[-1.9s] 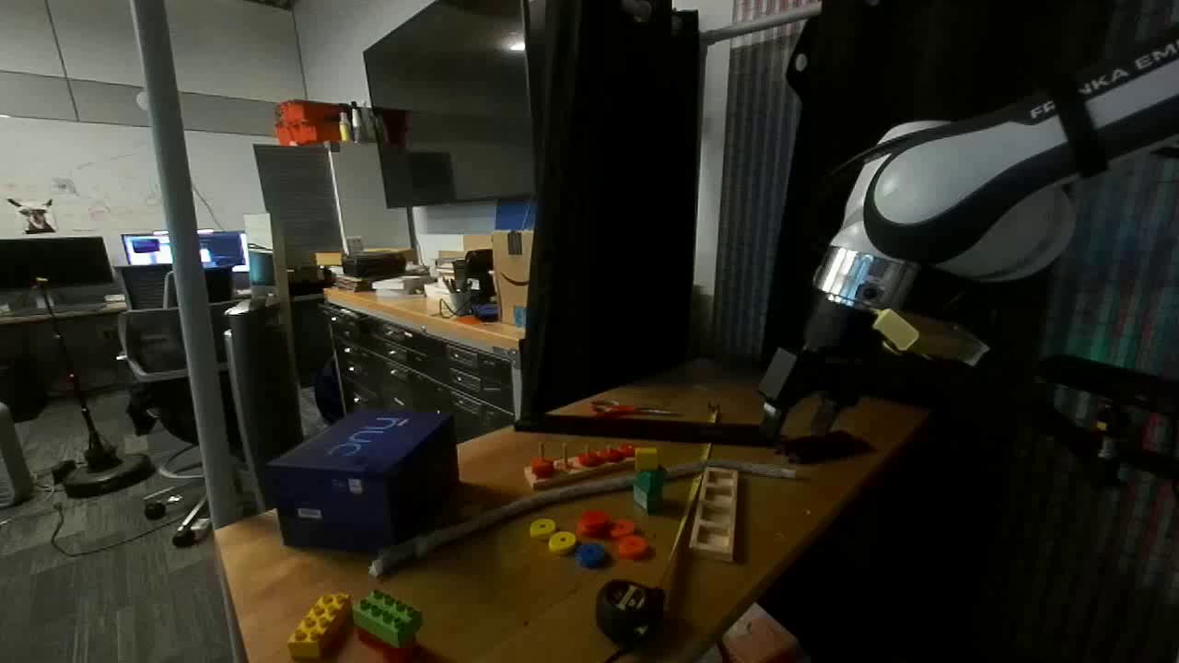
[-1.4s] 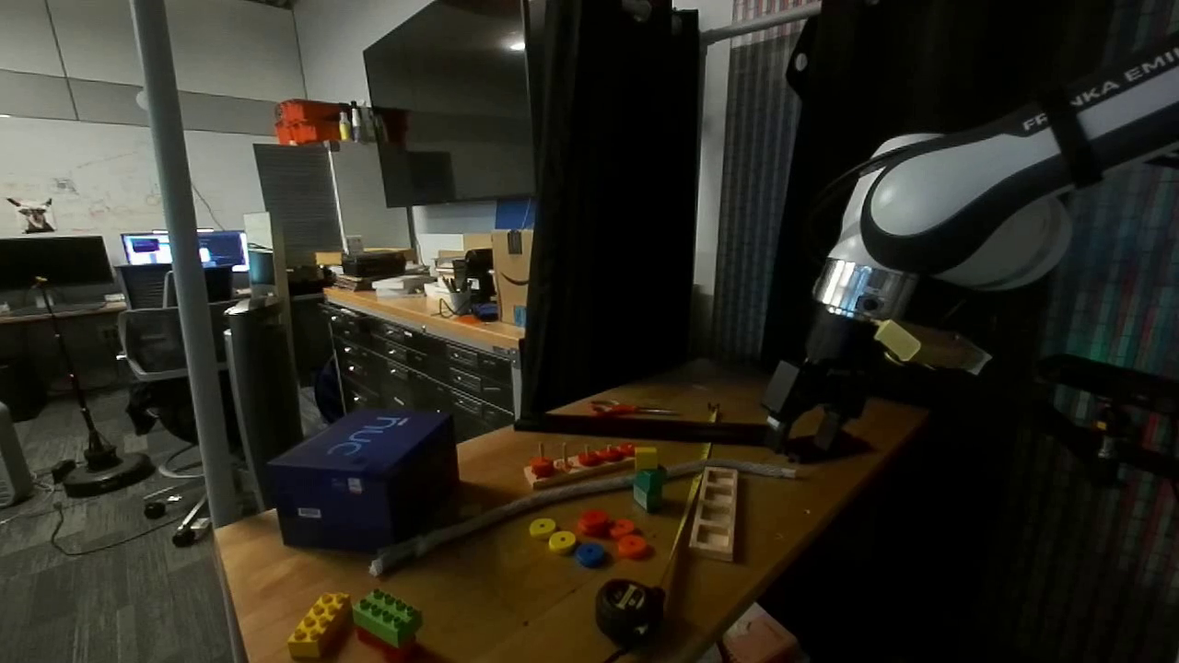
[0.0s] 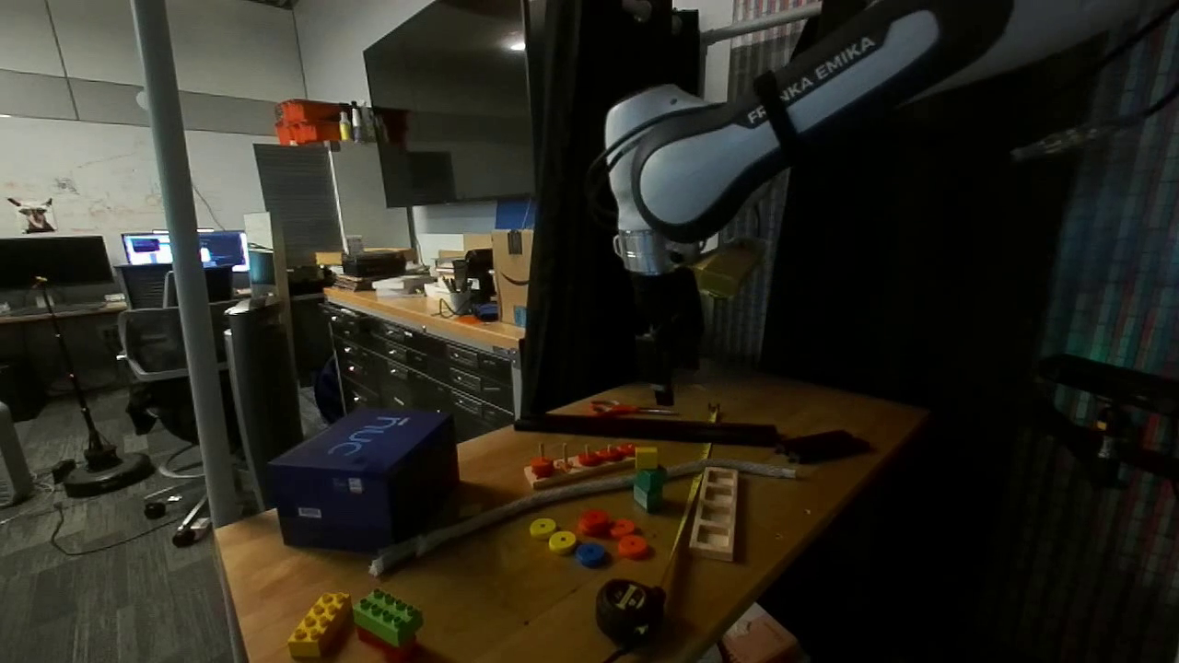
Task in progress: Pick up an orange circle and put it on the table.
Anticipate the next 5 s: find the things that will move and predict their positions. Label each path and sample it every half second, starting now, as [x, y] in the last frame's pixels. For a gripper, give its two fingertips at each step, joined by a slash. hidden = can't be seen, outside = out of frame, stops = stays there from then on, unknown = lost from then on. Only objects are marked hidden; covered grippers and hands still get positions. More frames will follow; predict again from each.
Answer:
gripper: [693, 369]/[669, 403] [628, 340]/[622, 376] [590, 357]/[591, 388] [574, 389]/[577, 414] [554, 420]/[558, 443] [557, 441]/[561, 463] [551, 443]/[554, 463] [550, 450]/[554, 471] [550, 454]/[555, 476] [543, 446]/[549, 468] [543, 442]/[550, 464]

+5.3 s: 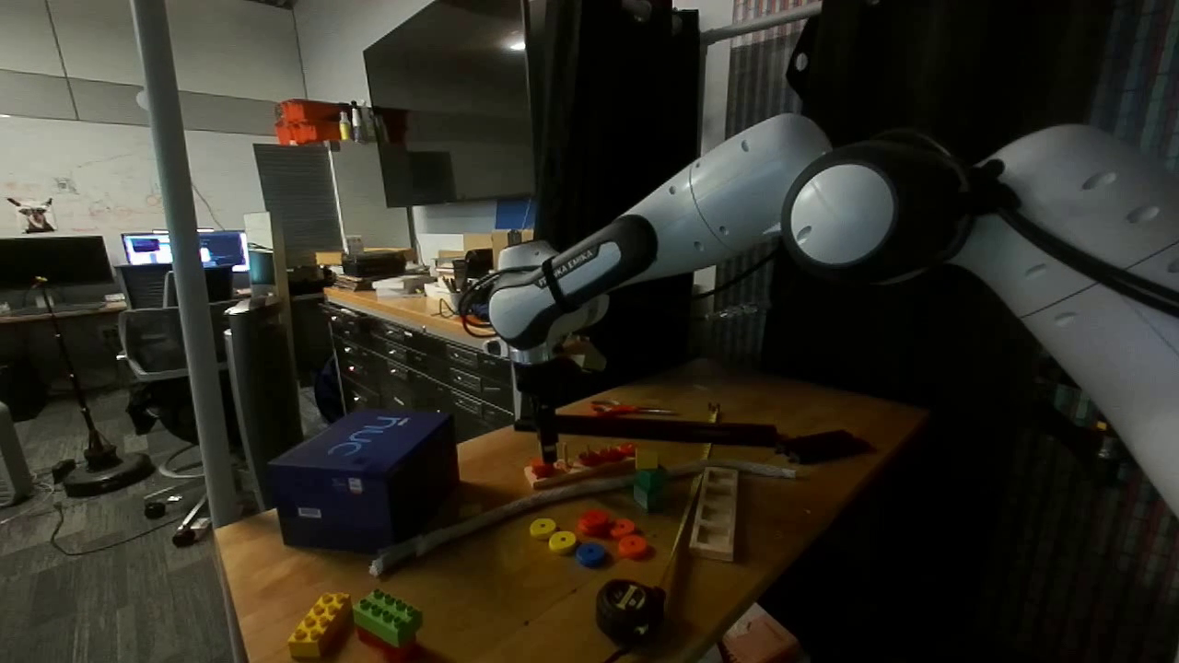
orange ring: [542, 464] [542, 464] [542, 464] [542, 464] [542, 464] [542, 463] [542, 462] [540, 461] [533, 444] [528, 431] [537, 455]
gripper: [546, 437]/[553, 461] [546, 436]/[553, 459] [545, 438]/[549, 461] [545, 439]/[548, 461] [546, 443]/[548, 464] [547, 454]/[549, 467] [548, 456]/[549, 466] [546, 455]/[547, 465] [538, 437]/[540, 447] [532, 425]/[532, 435] [544, 451]/[544, 463]

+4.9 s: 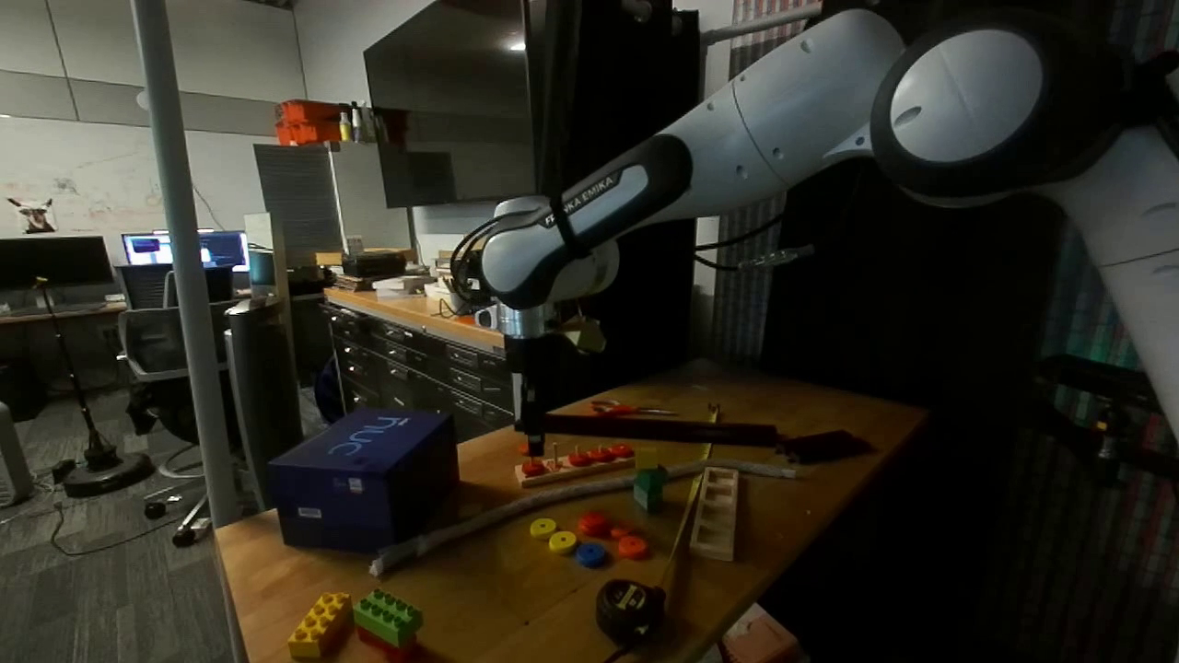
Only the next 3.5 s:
orange ring: [532, 446] [551, 482] [560, 506] [568, 528] stops
gripper: [539, 442]/[538, 453] [561, 475]/[561, 488] [571, 511]/[571, 525] [580, 527]/[580, 542] [580, 519]/[580, 545] [572, 461]/[564, 496] [619, 344]/[592, 377] [743, 262]/[700, 289]

